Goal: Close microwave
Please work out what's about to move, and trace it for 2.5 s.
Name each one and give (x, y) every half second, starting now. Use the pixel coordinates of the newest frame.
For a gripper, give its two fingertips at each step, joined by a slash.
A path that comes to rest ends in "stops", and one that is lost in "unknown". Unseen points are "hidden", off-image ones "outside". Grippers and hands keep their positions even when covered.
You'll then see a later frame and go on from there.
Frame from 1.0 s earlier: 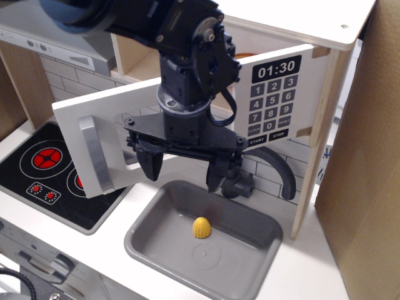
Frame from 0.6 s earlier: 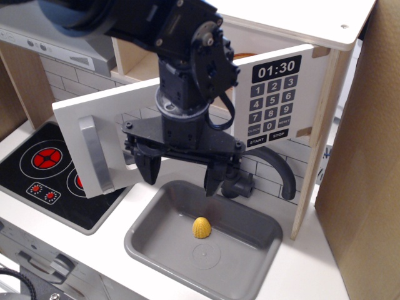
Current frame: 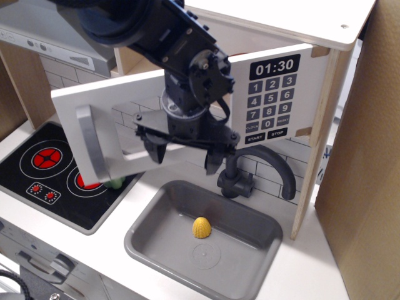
white microwave door: (197, 114) (200, 85) (207, 69) (211, 64) (213, 61) (214, 61)
black robot gripper: (158, 163)/(209, 175) (161, 121)/(209, 129) (162, 103)/(209, 107) (163, 95)/(208, 98) (161, 98)/(206, 101) (151, 117)/(199, 123)

